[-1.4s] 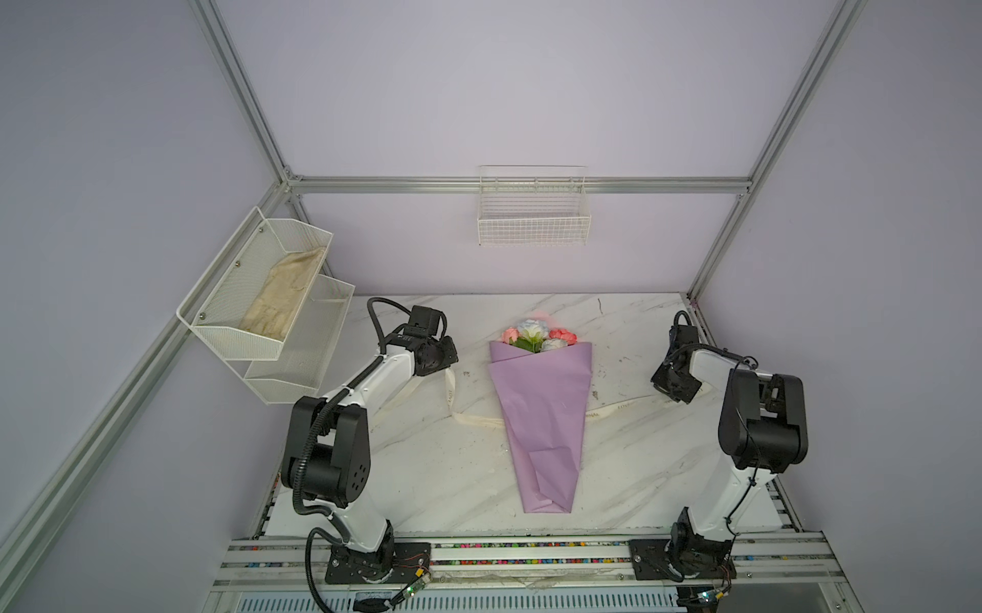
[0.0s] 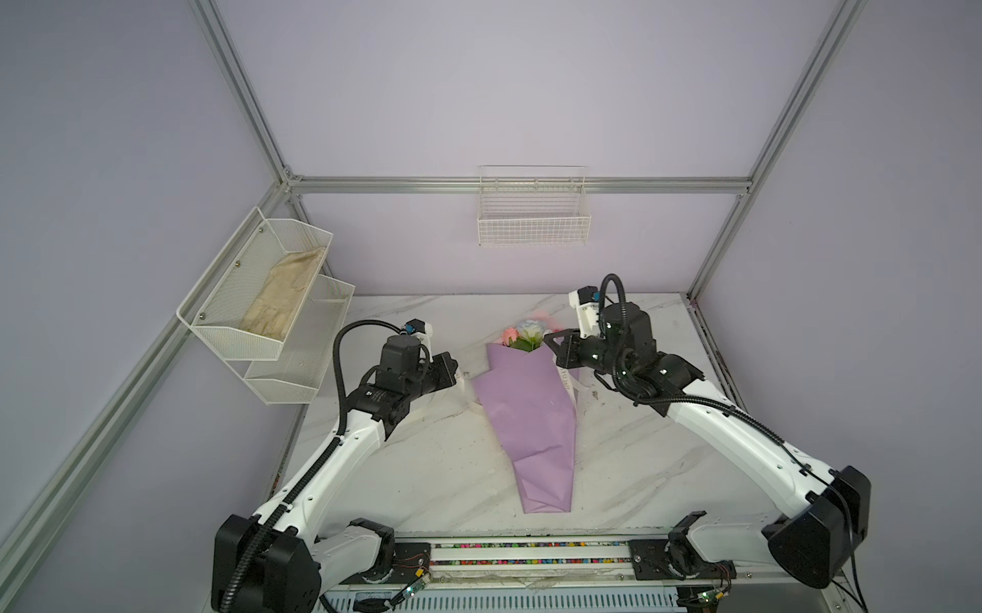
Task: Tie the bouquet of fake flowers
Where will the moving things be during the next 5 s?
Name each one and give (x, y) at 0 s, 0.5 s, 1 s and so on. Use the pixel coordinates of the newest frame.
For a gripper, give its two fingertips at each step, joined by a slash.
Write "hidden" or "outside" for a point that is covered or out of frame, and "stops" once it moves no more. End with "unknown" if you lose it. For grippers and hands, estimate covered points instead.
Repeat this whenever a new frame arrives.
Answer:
cream ribbon: (531, 392) (532, 390) (533, 387) (547, 390) (566, 396) (562, 399) (514, 404) (504, 411) (500, 416) stops
robot's left gripper: (456, 364)/(457, 364) (468, 374)/(469, 374) (466, 379)/(466, 379) (472, 385)/(473, 385) (475, 392)/(476, 392) (475, 393)/(476, 393) (473, 390)/(474, 390) (474, 386)/(476, 386) (488, 403)/(489, 403) stops
robot's right gripper: (545, 338)/(546, 337) (479, 374)/(480, 373) (515, 346)/(516, 346) (584, 328)/(585, 329) (633, 323)/(634, 324) (595, 318)/(596, 318) (478, 402)/(480, 401) (495, 399)/(510, 390) (500, 383)/(513, 374) (484, 409)/(491, 392) (467, 415)/(470, 403)

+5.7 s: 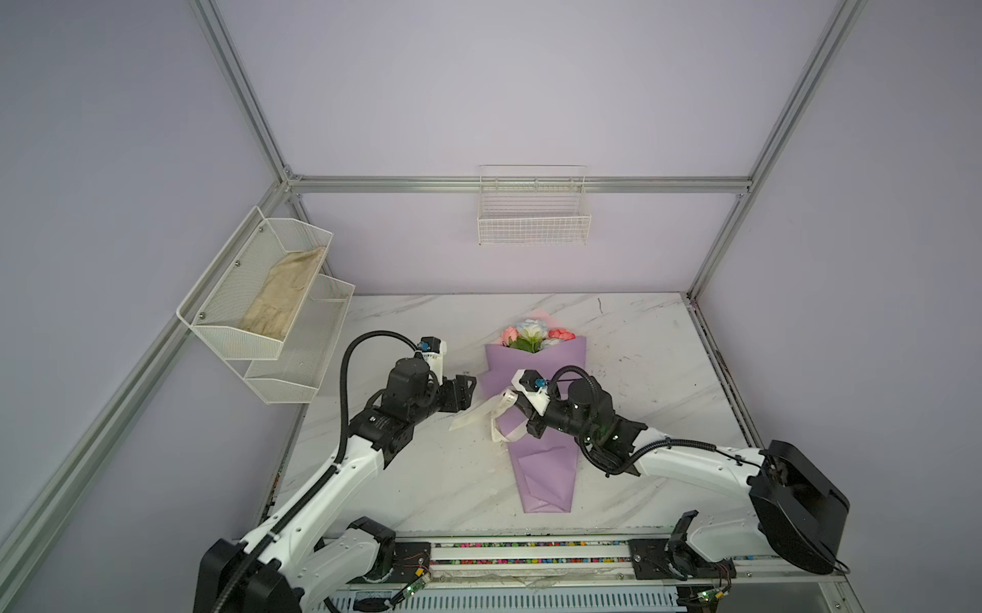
cream ribbon: (496, 414) (493, 423) (491, 423) (497, 415) (504, 407) (507, 399) stops
robot's left gripper: (448, 380)/(475, 382) (492, 362)/(511, 365) (504, 391)/(523, 400) (506, 396)/(506, 396) (443, 366)/(444, 366) (431, 398)/(436, 397) (436, 383)/(464, 378) (493, 382)/(519, 388) (513, 375)/(520, 378) stops
robot's right gripper: (504, 397)/(505, 396) (505, 432)/(506, 431) (508, 429)/(509, 428) (513, 423)/(513, 422) (533, 380)/(534, 379) (552, 354)/(553, 353) (529, 358)/(530, 358) (526, 354)/(527, 353) (520, 357)/(520, 357) (519, 385)/(530, 379) (524, 397)/(529, 395)

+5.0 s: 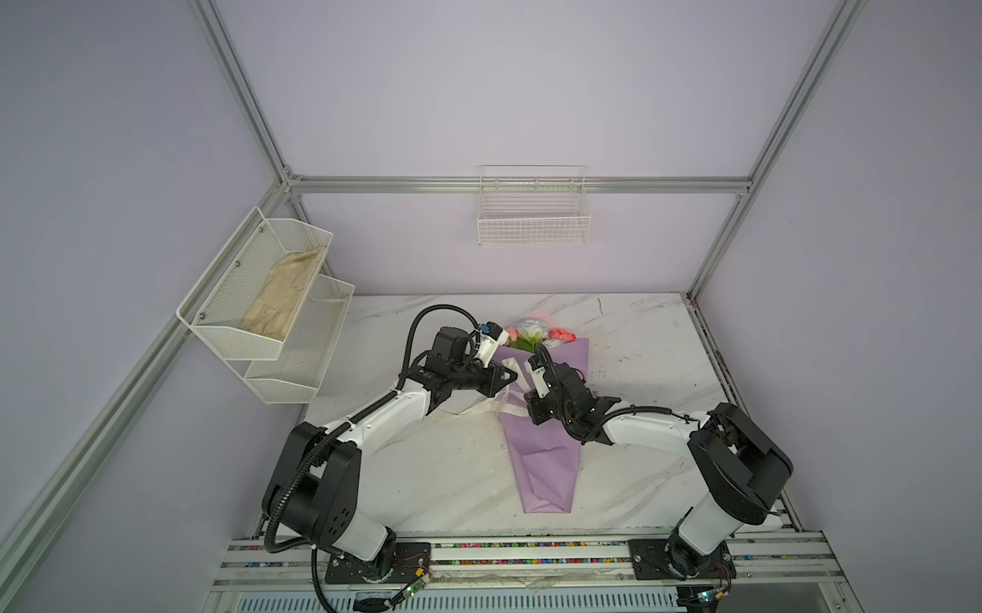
cream ribbon: (511, 398) (520, 388) (526, 389) (528, 391) (532, 388) (536, 378) (530, 387) stops
robot's left gripper: (516, 376)/(517, 376) (510, 382)/(513, 383) (508, 380)/(529, 392) (506, 391)/(522, 407) (512, 403)/(512, 403) (517, 389)/(517, 389) stops
robot's right gripper: (524, 397)/(529, 395) (542, 339)/(543, 339) (551, 330)/(552, 330) (551, 326)/(551, 325) (550, 324)/(550, 324) (553, 330)/(554, 330) (530, 389)/(533, 389) (533, 404)/(546, 401) (549, 398)/(562, 393) (546, 411)/(562, 418) (544, 409)/(559, 421)

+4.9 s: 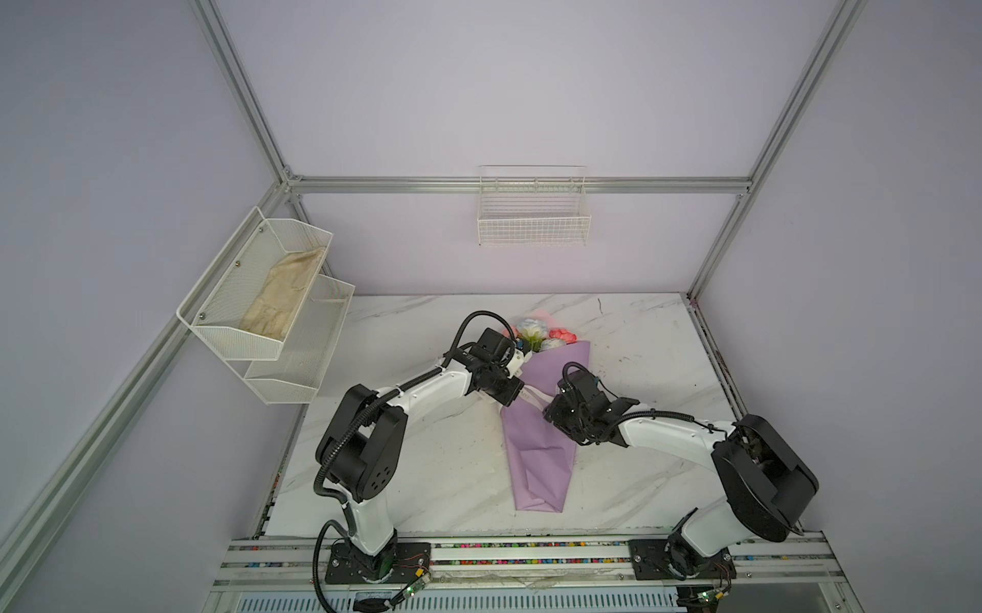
cream ribbon: (529, 394) (529, 396) (529, 401) (528, 408) (526, 409) (528, 407) (529, 406) (540, 409) (551, 413) (539, 423) (540, 423)
robot's left gripper: (516, 392)/(517, 392) (517, 394)/(518, 395) (515, 393)/(518, 395) (476, 385)/(505, 392) (459, 404)/(486, 388) (472, 402)/(485, 385) (481, 401)/(484, 397) (475, 411)/(476, 410) (441, 422)/(442, 422) (449, 427)/(449, 427) (457, 423)/(458, 423)
robot's right gripper: (544, 411)/(559, 422) (544, 404)/(555, 416) (549, 413)/(550, 414) (560, 402)/(560, 402) (567, 386)/(568, 386) (572, 378)/(573, 378) (574, 374)/(575, 374) (646, 371)/(647, 371) (690, 389)/(691, 390) (640, 385)/(657, 394) (609, 412)/(623, 433)

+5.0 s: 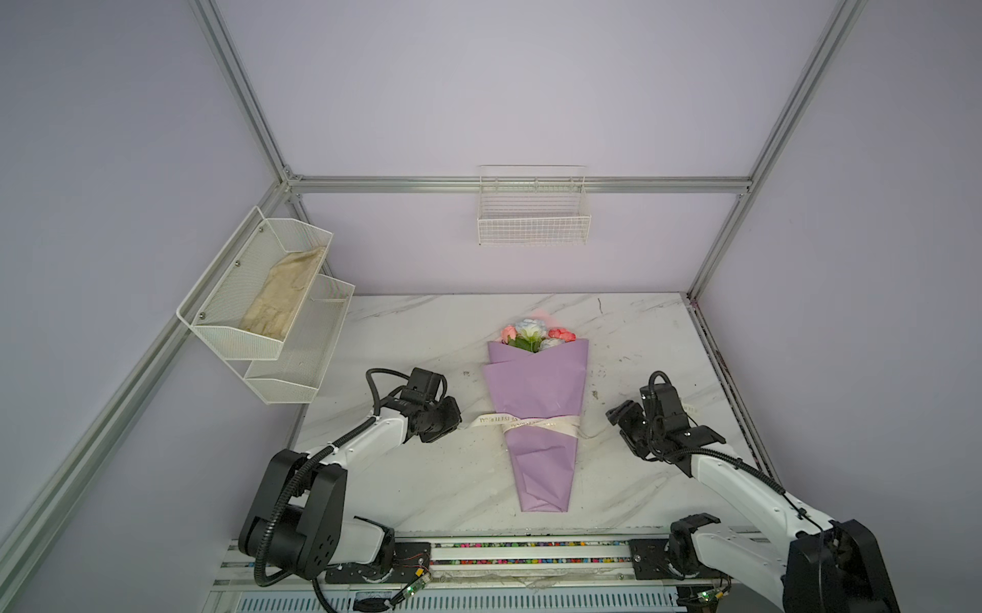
robot's left gripper: (457, 423)/(458, 423) (459, 422)/(459, 422) (459, 420)/(460, 420) (449, 420)/(468, 411) (470, 409)/(492, 419) (483, 407)/(494, 432) (493, 420)/(495, 427) (492, 416)/(492, 416) (461, 409)/(462, 409) (437, 401)/(438, 401) (453, 408)/(468, 412)
robot's right gripper: (609, 412)/(623, 433) (582, 431)/(588, 452) (587, 428)/(588, 443) (583, 428)/(583, 429) (585, 419)/(585, 420) (586, 417)/(586, 418) (588, 417)/(588, 418) (613, 411)/(613, 412) (650, 400)/(650, 401) (674, 387)/(675, 387) (641, 370)/(642, 370)

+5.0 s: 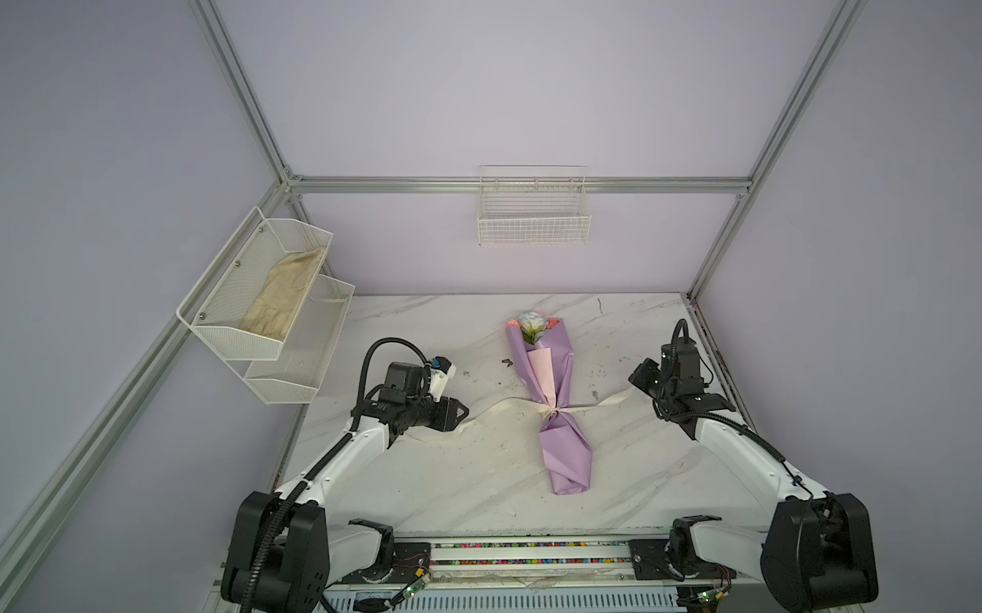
robot's left gripper: (453, 408)/(468, 412) (490, 398)/(509, 420) (511, 392)/(523, 412) (521, 407)/(522, 407) (515, 399)/(526, 414) (519, 406)/(520, 406) (493, 402)/(493, 402) (488, 410)/(503, 418) (465, 442)/(484, 453) (466, 453)/(482, 468) (460, 464)/(468, 474)
robot's right gripper: (641, 370)/(642, 370) (627, 364)/(627, 365) (625, 361)/(626, 362) (641, 366)/(641, 367) (646, 365)/(647, 366) (653, 367)/(654, 367) (663, 378)/(664, 378) (634, 376)/(635, 377) stops

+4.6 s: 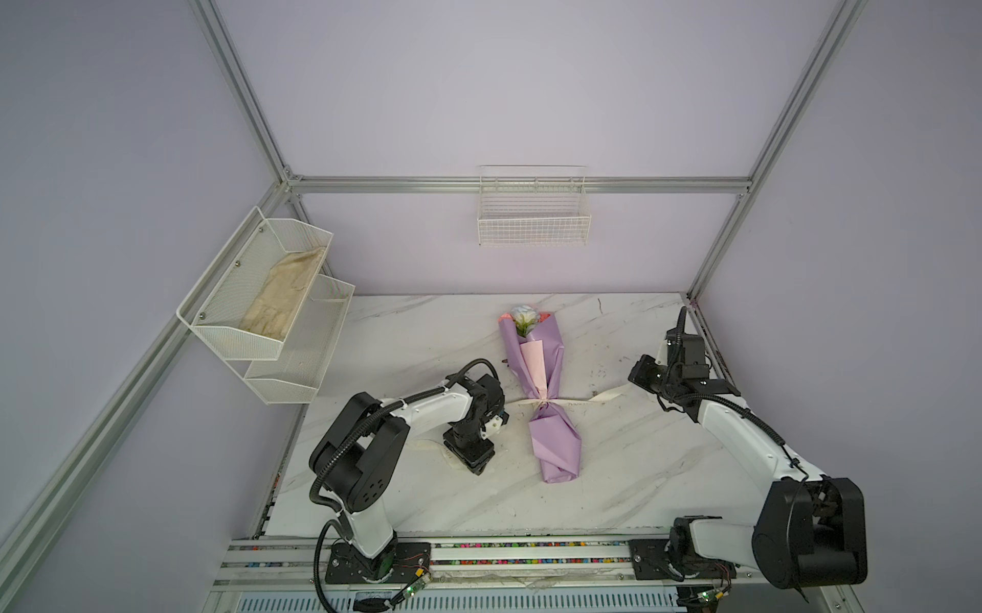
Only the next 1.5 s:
robot's left gripper: (464, 458)/(480, 474) (460, 465)/(465, 471) (473, 443)/(473, 443) (489, 399)/(489, 400)
robot's right gripper: (633, 370)/(634, 370) (634, 372)/(634, 372) (631, 370)/(640, 377) (620, 352)/(630, 361)

